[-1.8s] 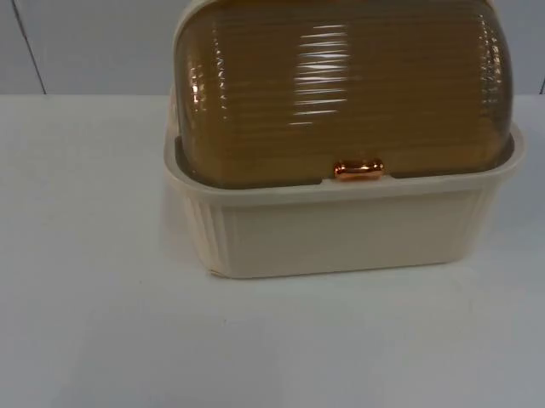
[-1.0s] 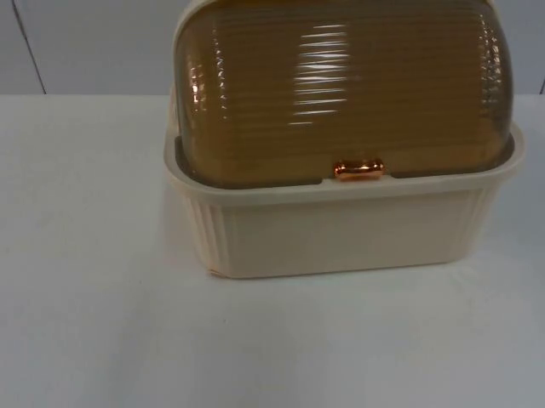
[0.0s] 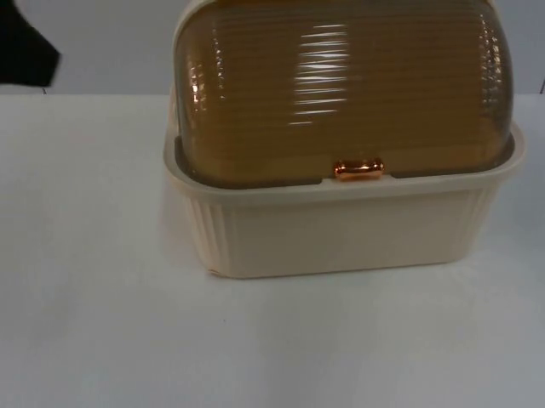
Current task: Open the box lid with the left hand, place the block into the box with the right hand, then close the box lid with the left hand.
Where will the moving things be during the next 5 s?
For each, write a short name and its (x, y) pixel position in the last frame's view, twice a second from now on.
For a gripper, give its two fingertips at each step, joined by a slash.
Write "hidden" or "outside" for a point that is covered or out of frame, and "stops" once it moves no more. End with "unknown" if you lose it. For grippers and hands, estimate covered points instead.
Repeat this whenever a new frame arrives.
translucent amber ribbed box lid: (342, 90) (342, 90) (342, 90) (342, 90) (342, 90) (342, 90) (342, 90) (342, 90) (342, 88) (341, 70) (341, 49)
left gripper: outside outside (322, 202)/(315, 99) (340, 202)/(330, 116) (357, 202)/(345, 133) (363, 196)/(349, 143) (360, 194)/(359, 156) (357, 181)/(358, 160) (355, 174)/(356, 158) (354, 122)/(354, 106) (354, 57)/(353, 42)

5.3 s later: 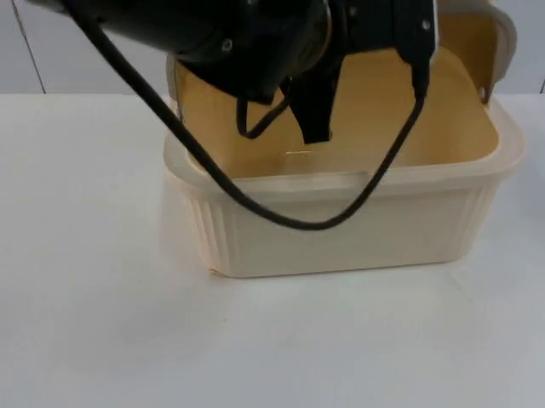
left gripper: (354, 19)/(353, 4) (355, 37)/(345, 8) outside outside outside outside outside outside outside outside outside

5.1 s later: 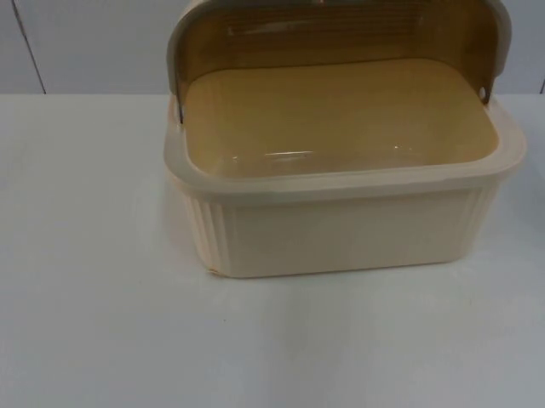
red block: hidden hidden hidden hidden hidden hidden hidden hidden hidden (508, 25) (454, 65)
right gripper: outside outside outside outside outside outside outside outside outside (502, 36)/(508, 10) (446, 79)/(455, 50)

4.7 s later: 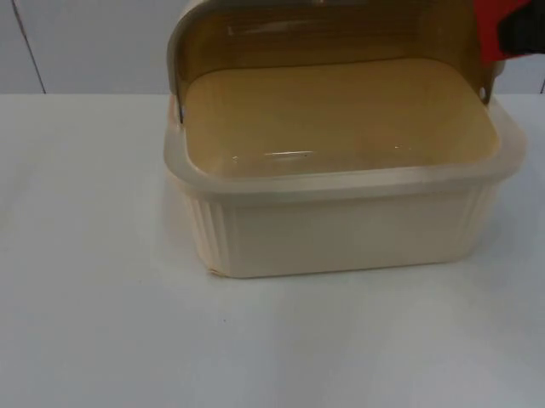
red block: (508, 25) (418, 92) (402, 99) (321, 166) stops
right gripper: (502, 36)/(508, 10) (409, 108)/(421, 77) (387, 117)/(402, 87) (381, 116)/(399, 80) outside outside outside outside outside outside outside

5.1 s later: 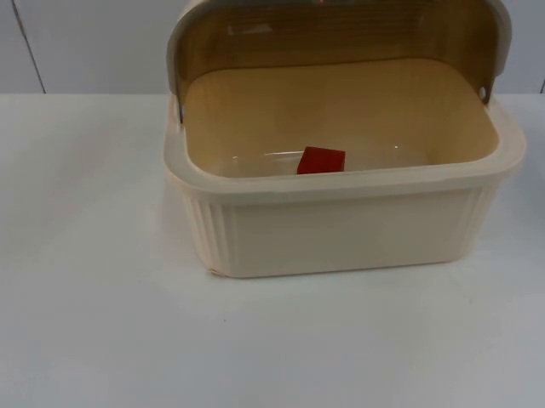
translucent amber ribbed box lid: (339, 36) (339, 36) (339, 36) (339, 36) (341, 34) (344, 36) (344, 52) (342, 87) stops
left gripper: outside outside outside outside outside (364, 34)/(362, 22) (373, 76)/(372, 64) (361, 140)/(361, 127) (352, 84)/(352, 70) outside outside

